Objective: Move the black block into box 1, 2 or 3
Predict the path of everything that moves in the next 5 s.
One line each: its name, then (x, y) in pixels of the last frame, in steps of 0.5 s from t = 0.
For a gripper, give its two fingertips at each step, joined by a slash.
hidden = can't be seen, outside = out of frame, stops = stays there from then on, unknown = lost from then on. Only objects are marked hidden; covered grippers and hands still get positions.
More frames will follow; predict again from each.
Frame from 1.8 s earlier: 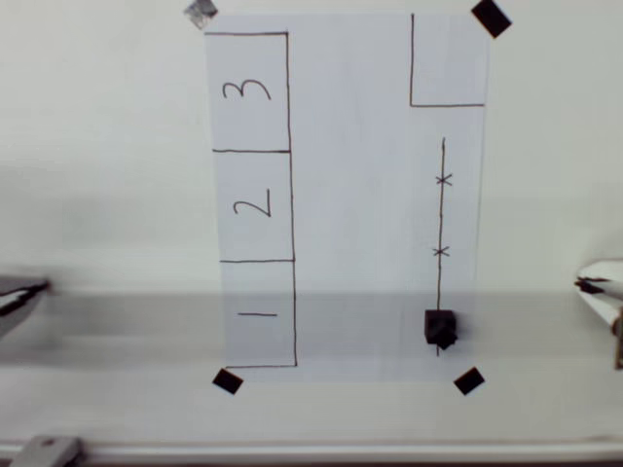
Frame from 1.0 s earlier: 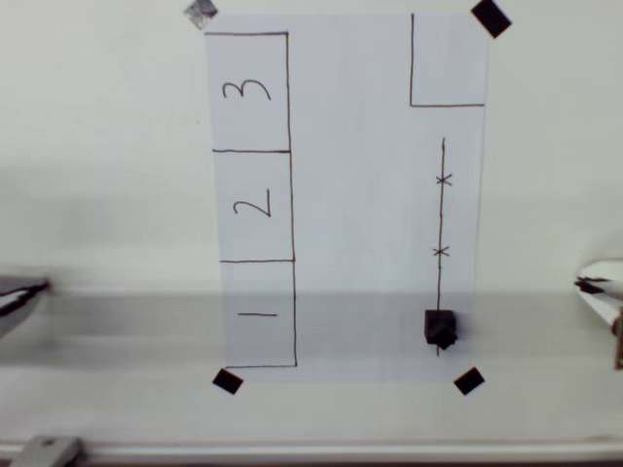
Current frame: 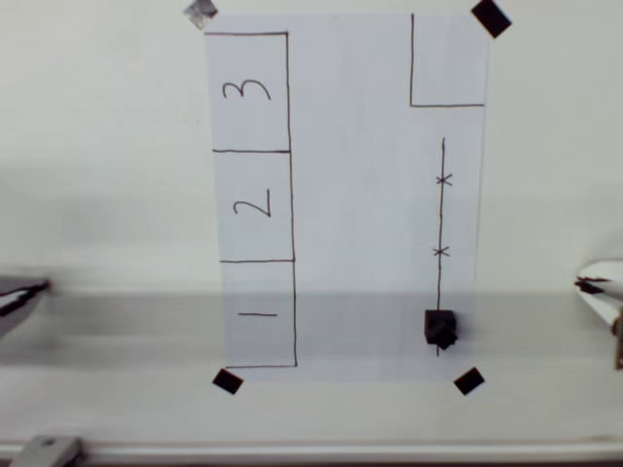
gripper: (583, 286)/(583, 286) (583, 286)/(583, 286) (583, 286)/(583, 286) (583, 286)/(583, 286) (583, 286)/(583, 286) (584, 286)/(584, 286) (595, 290)/(595, 290) (559, 328)/(559, 326) (498, 345)/(499, 328) (480, 358)/(478, 318) (461, 359)/(458, 311)

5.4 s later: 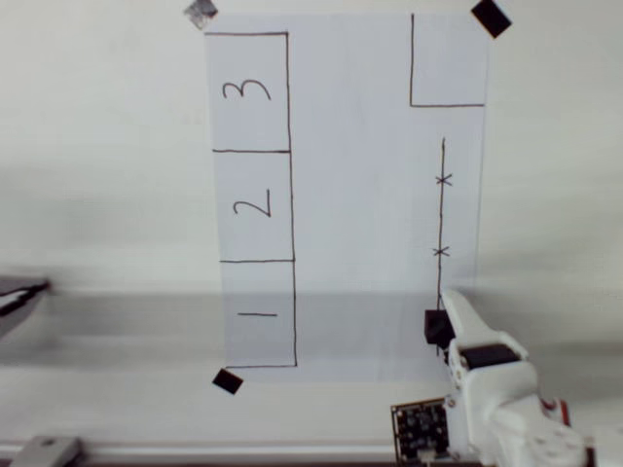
black block: (440, 329) (440, 329) (440, 329) (442, 335) (428, 342) (401, 331) (360, 294) (319, 258) (296, 203) hidden hidden
gripper: (451, 357)/(448, 305) (439, 357)/(436, 306) (439, 356)/(436, 311) (444, 351)/(442, 324) (445, 352)/(444, 335) (395, 362)/(396, 343) (350, 336)/(352, 316) (314, 274)/(319, 254) (284, 173)/(294, 154) (262, 138)/(273, 120) (249, 124)/(260, 106)

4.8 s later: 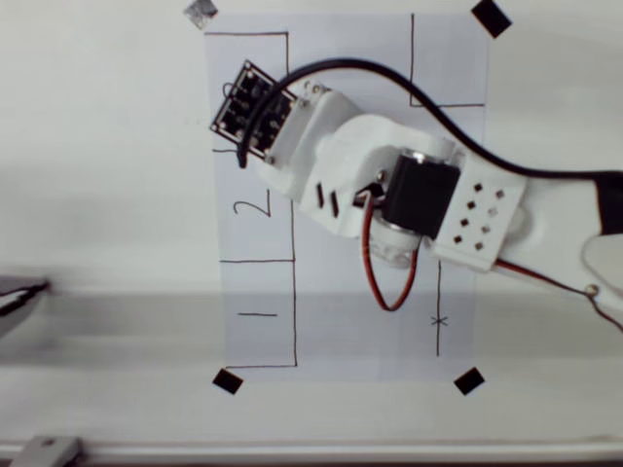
gripper: (251, 132)/(262, 114) (255, 114)/(265, 97) (255, 113)/(268, 92) (251, 112)/(277, 73) (247, 110)/(274, 71) (245, 111)/(274, 71) (245, 139)/(271, 100) (284, 195)/(284, 194) (379, 279)/(379, 279) (489, 345)/(489, 345) (540, 337)/(540, 337)

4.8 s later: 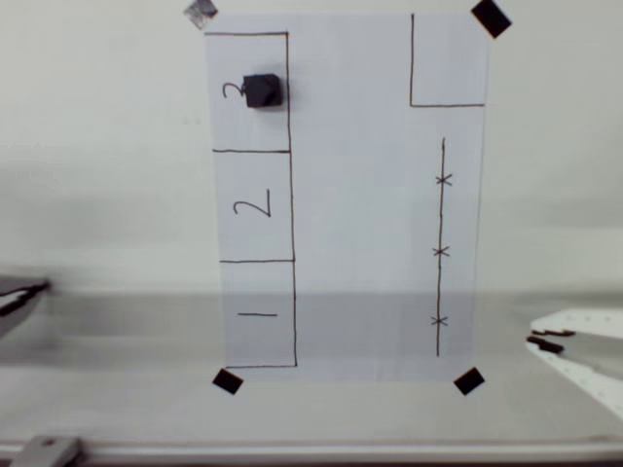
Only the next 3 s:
gripper: (529, 343)/(529, 343) (541, 327)/(541, 327) (533, 299)/(533, 299) (574, 285)/(574, 285) (583, 284)/(583, 284) stops

